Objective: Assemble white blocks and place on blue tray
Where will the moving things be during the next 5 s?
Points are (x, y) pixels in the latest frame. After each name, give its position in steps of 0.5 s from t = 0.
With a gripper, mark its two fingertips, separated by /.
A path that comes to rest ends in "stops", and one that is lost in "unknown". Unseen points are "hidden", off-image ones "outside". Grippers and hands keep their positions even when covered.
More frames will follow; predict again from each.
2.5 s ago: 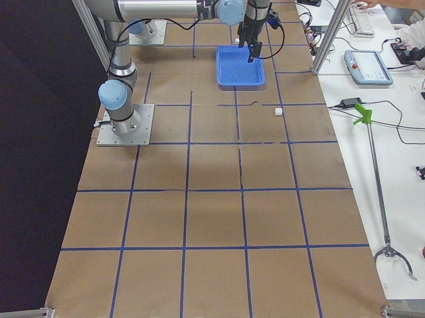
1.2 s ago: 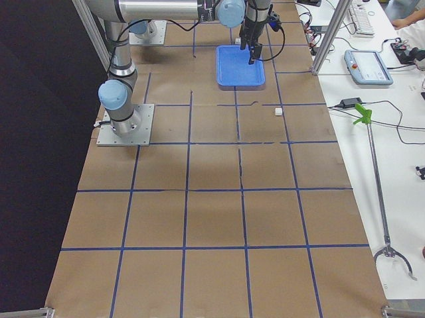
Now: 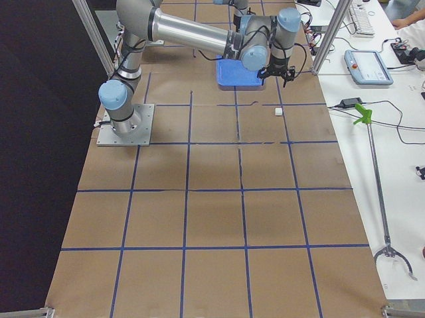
white block: (278, 112) (278, 112) (278, 112) hidden hidden hidden hidden (283, 106) (274, 92) (264, 76) (254, 67)
white block: hidden hidden (240, 45) (237, 52) (234, 60) (233, 63) (233, 63) (234, 64) hidden hidden hidden
robot's left gripper: (237, 39)/(237, 44) (241, 37)/(240, 40) (240, 46)/(237, 49) (237, 57)/(232, 58) (235, 62)/(230, 62) (236, 63)/(230, 64) (237, 64)/(229, 65) (241, 56)/(226, 58) (236, 35)/(221, 36) (228, 10)/(212, 11) outside
robot's right gripper: (263, 84)/(283, 86) (274, 97)/(292, 96) (271, 106)/(288, 106) (271, 110)/(287, 110) (268, 112)/(284, 112) (272, 111)/(282, 111) (275, 111)/(282, 111) (279, 105)/(286, 105) (272, 91)/(279, 91) (261, 76)/(268, 77) (250, 65)/(256, 65)

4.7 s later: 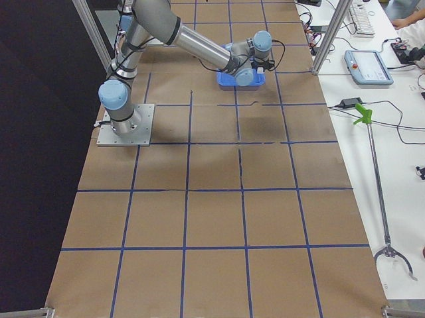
white block: (260, 70) (249, 66) (244, 67) (239, 68) (235, 69) (234, 68) stops
robot's left gripper: (223, 1)/(208, 3) outside outside outside stops
robot's right gripper: (257, 70)/(263, 70) (245, 65)/(251, 66) (235, 66)/(241, 66) (233, 69)/(239, 69) (233, 69)/(239, 69) (232, 67)/(238, 67) (231, 67)/(237, 67) stops

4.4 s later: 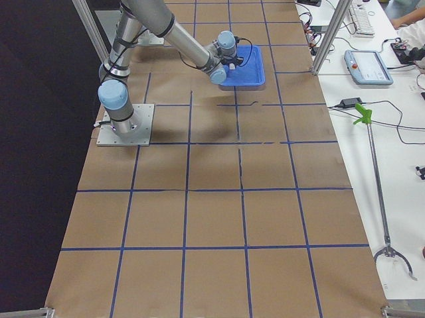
robot's right gripper: (229, 66)/(235, 66) (229, 66)/(234, 66) (229, 66)/(234, 66) (229, 65)/(234, 66) (228, 65)/(235, 65) (226, 65)/(237, 65) (225, 60)/(239, 63) (224, 60)/(236, 68) (228, 63)/(237, 74) (235, 54)/(242, 67) (234, 46)/(237, 58)

